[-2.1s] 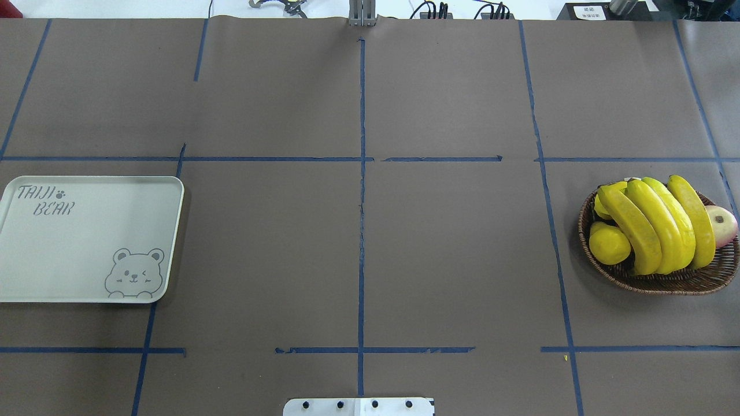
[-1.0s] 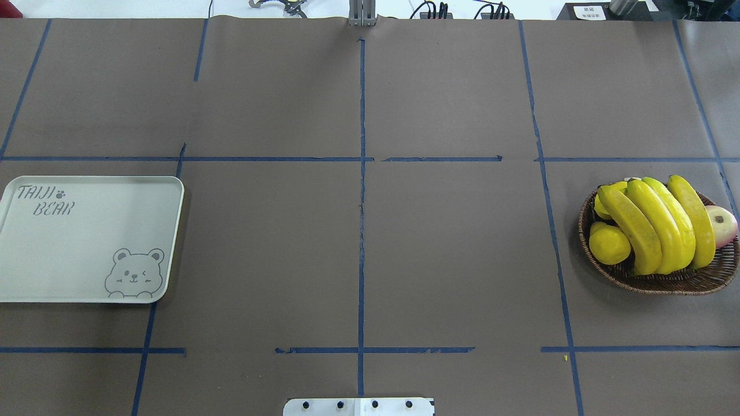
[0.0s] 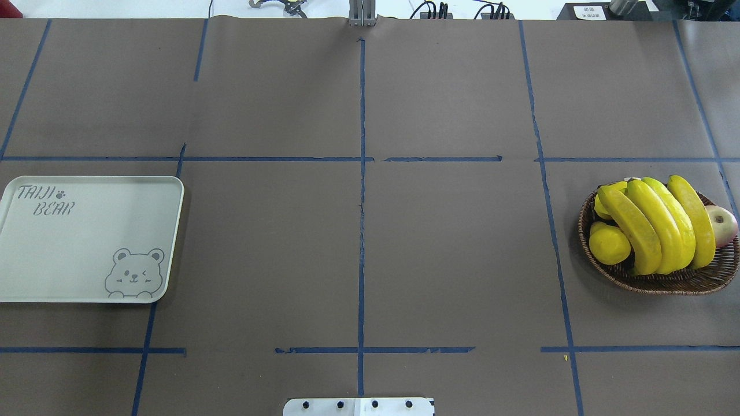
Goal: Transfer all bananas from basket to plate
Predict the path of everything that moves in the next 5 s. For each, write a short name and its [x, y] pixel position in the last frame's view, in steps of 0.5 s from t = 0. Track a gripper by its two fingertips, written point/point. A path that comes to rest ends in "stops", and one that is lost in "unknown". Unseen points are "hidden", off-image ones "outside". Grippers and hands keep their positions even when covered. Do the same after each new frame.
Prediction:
robot's right gripper: outside outside [683, 170]/[731, 158] [639, 210]/[681, 197] [634, 233]/[665, 222] [638, 240]/[660, 231] [639, 243]/[664, 231] [638, 243]/[663, 231] [638, 242]/[659, 232] [636, 246]/[656, 236] [636, 248]/[656, 238]

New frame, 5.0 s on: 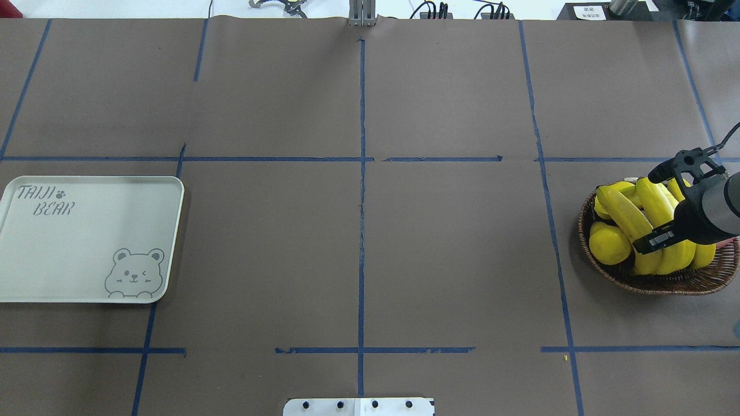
yellow banana: [632, 226] [632, 226] [630, 226] [630, 224] [655, 227] [649, 214] [548, 176] [466, 178] [403, 198] [376, 211] [359, 223]
robot's left gripper: outside outside outside outside outside outside outside [84, 119]/[116, 104] [205, 115]/[238, 87] [267, 145]/[302, 117] [325, 167]/[364, 140]
robot's right gripper: [636, 248]/[656, 238] [632, 248]/[652, 239] [628, 246]/[645, 237] [628, 244]/[644, 236] [650, 247]/[668, 239] [652, 236]/[672, 229] [533, 189]/[554, 188] [454, 191]/[475, 193] [387, 216]/[408, 219] [365, 226]/[386, 228] [346, 242]/[368, 243]

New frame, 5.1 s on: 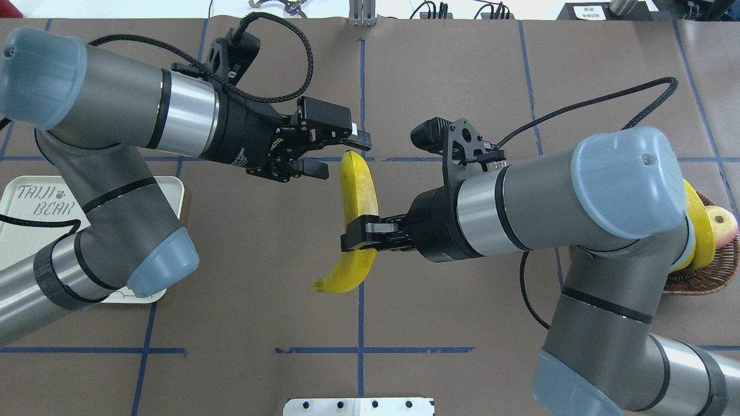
yellow banana: [356, 225] [351, 228] [351, 229] [336, 232] [317, 234] [193, 228] [75, 222] [48, 229] [24, 236] [30, 235] [31, 235]
robot's left gripper: [330, 171]/[369, 144] [342, 189]/[381, 165] [356, 192]/[377, 181] [360, 195]/[374, 187] [325, 194]/[339, 186] [214, 166]/[227, 159] [81, 190]/[97, 186] [45, 205]/[61, 201] [27, 212]/[43, 208] [18, 209]/[46, 203] outside/[25, 165]
robot's right gripper: [344, 244]/[366, 244] [339, 245]/[361, 245] [339, 241]/[361, 242] [332, 233]/[372, 237] [332, 222]/[385, 230] [354, 202]/[405, 212] [360, 198]/[410, 208] [361, 197]/[411, 208] [364, 193]/[414, 204] [364, 191]/[414, 203] [387, 198]/[436, 209]

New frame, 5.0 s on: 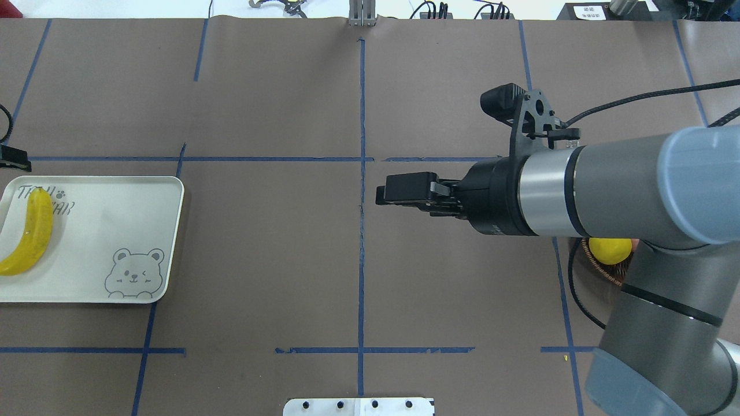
yellow banana: hidden [664, 224] [664, 224] [664, 224] [664, 224] [664, 224] [664, 224] [664, 224] [663, 224] [663, 225] [677, 217]
robot's left gripper: outside/[29, 169] outside outside outside outside/[11, 133] [10, 151]/[44, 143] [12, 152]/[47, 145] [12, 153]/[47, 146] stops
robot's right gripper: [381, 197]/[430, 208] [487, 210]/[531, 221] [567, 222]/[612, 227] [620, 230]/[666, 227] [657, 233]/[704, 223] [664, 241]/[710, 231] [655, 250]/[697, 240] [652, 252]/[686, 244] [648, 252]/[680, 244] [655, 248]/[674, 243] [669, 236]/[688, 232]

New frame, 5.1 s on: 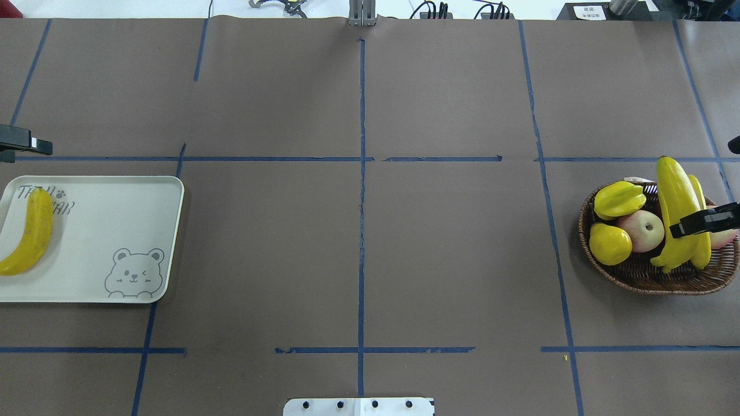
yellow banana: [680, 215] [582, 198] [485, 181] [408, 199] [359, 221] [351, 226] [347, 229] [346, 231] [344, 234] [326, 227] [258, 215]
robot's left gripper: [16, 157]/[51, 150] [52, 149]/[85, 138] [155, 137]/[185, 113] [220, 155]/[251, 125] [281, 178]/[313, 147] [317, 197]/[350, 166] [338, 214]/[371, 186] [351, 212]/[367, 199] [347, 214]/[362, 202] [336, 211]/[351, 199] [269, 188]/[284, 178]
robot's right gripper: [671, 232]/[689, 229] [624, 190]/[639, 189] [478, 184]/[497, 187] [378, 230]/[399, 231] [342, 245]/[364, 244] [335, 251]/[358, 250] [333, 254]/[355, 253] [332, 256]/[355, 254] [326, 256]/[361, 254] [319, 253]/[372, 252] [336, 237]/[387, 239]

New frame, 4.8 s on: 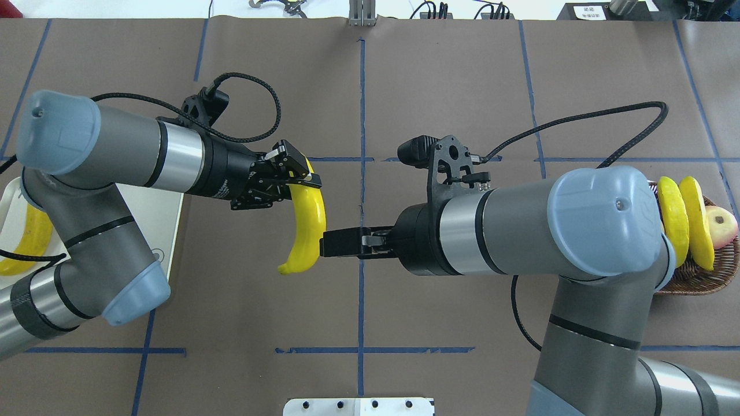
yellow banana: [305, 217] [180, 212] [110, 218] [59, 224] [65, 226] stops
robot's left gripper: [303, 194]/[317, 183] [184, 191]/[200, 184] [81, 196]/[99, 193] [59, 206]/[78, 201] [55, 212]/[83, 202] [67, 200]/[111, 185] [119, 188]/[161, 172] [156, 191]/[197, 172] [174, 188]/[215, 167] [187, 188]/[227, 166] [189, 189]/[229, 168]
robot's right gripper: [325, 246]/[378, 246] [351, 227]/[401, 230] [357, 224]/[406, 227] [357, 224]/[406, 227] [360, 221]/[410, 224] [437, 213]/[484, 219] [544, 225]/[592, 225] [611, 210]/[666, 212] [637, 201]/[694, 204] [648, 208]/[704, 208] [651, 211]/[702, 211]

